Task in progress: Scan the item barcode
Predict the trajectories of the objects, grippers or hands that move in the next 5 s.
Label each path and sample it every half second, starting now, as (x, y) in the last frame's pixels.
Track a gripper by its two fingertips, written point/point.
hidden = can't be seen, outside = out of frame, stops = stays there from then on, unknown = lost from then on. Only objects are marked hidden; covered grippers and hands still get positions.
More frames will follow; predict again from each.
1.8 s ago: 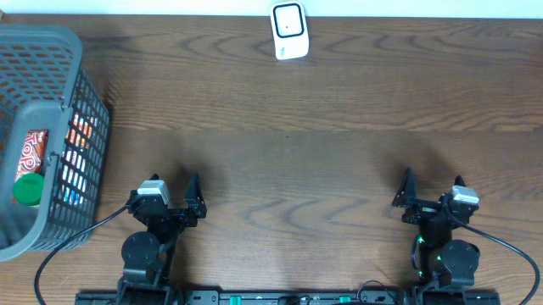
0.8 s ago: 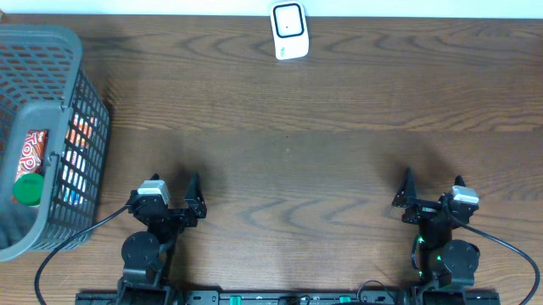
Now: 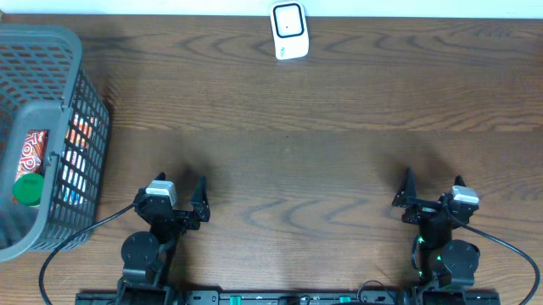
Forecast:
robot's left gripper: (164, 174)/(202, 177) (158, 152)/(200, 159) (176, 141)/(217, 155) (34, 104)/(96, 83) outside outside outside/(6, 147) (10, 202)/(24, 165) (10, 213)/(23, 175) (20, 213)/(33, 174) (33, 220)/(46, 181)

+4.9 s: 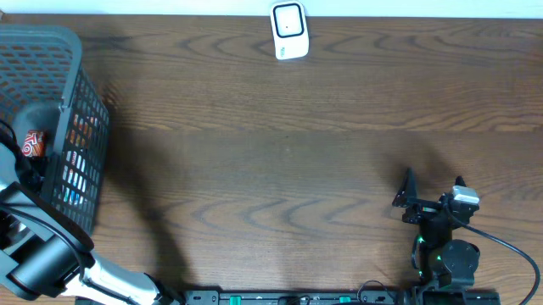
small jar with green lid: hidden hidden hidden hidden hidden hidden (67, 76) (183, 72) (233, 114) (246, 140) hidden
robot's left gripper: (34, 220)/(47, 182) (34, 218)/(45, 180) (38, 216)/(49, 179) (40, 211)/(48, 185) (25, 195)/(31, 165) outside (64, 77)/(67, 46) (184, 79)/(199, 56) (225, 123)/(246, 106) (237, 152)/(254, 134) (242, 163)/(258, 136)

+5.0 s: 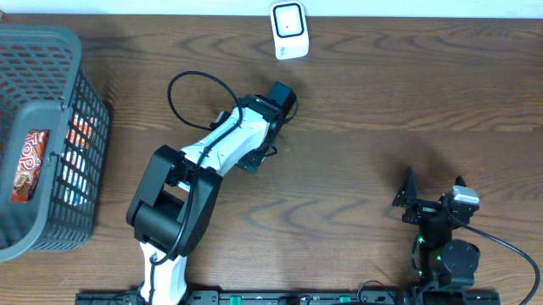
robot's left gripper: (242, 163)/(258, 136) (219, 93)/(254, 62) outside/(15, 86) (10, 169)/(20, 120) (33, 177)/(50, 137) (37, 177)/(68, 145) (55, 186)/(87, 159) (62, 192)/(91, 167) (65, 190)/(86, 172) (42, 174)/(63, 157) (38, 185)/(74, 156)

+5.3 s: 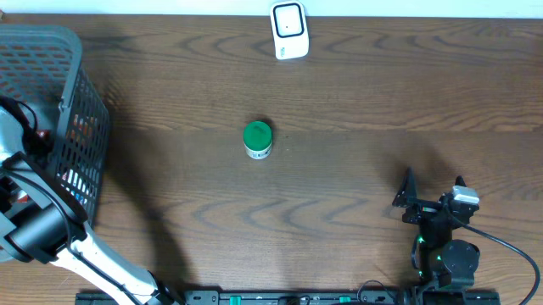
white and blue Panadol box: (67, 180) (68, 182) (68, 183) (68, 183) (68, 183) (61, 178) (28, 150) (14, 99) (46, 61) (115, 84) (184, 106)
robot's left gripper: (54, 197)/(88, 169) (69, 195)/(88, 176) (54, 187)/(74, 169) (48, 194)/(81, 164) (70, 196)/(87, 178) (67, 196)/(83, 180) (16, 154)/(32, 138) outside (56, 40)/(67, 20) (161, 61)/(181, 49) (198, 102)/(217, 95)

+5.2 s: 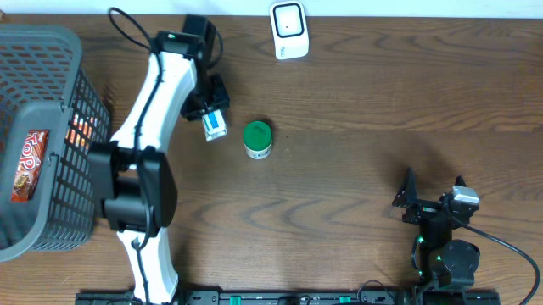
small jar with green lid: (258, 140) (265, 142) (275, 144) stops
white and blue Panadol box: (211, 115) (219, 131) (227, 143) stops
robot's left gripper: (202, 117)/(220, 111) (225, 146)/(242, 143) (206, 146)/(237, 139) (126, 61)/(174, 39) outside/(10, 69) (31, 127)/(43, 83) (55, 130)/(71, 96) (44, 121)/(81, 102) (48, 127)/(89, 118) (58, 133)/(97, 125) (73, 130)/(88, 127)

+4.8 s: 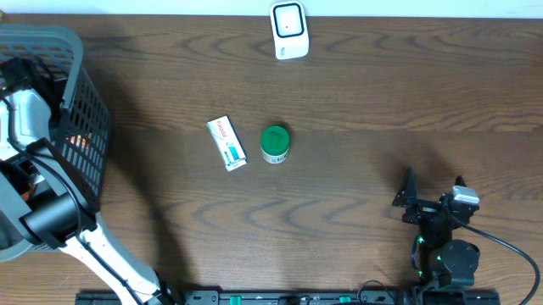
small orange box: (77, 138) (76, 138) hidden hidden (204, 79) (292, 117) (314, 153) (312, 164) stops
robot's left gripper: (69, 131)/(92, 127) (69, 130)/(82, 127) (25, 101)/(41, 95) (36, 73)/(54, 67) (202, 70)/(218, 73) (294, 112)/(307, 118) (309, 147)/(320, 154) (308, 156)/(324, 167) (305, 100)/(331, 127) (60, 77)/(115, 64) outside

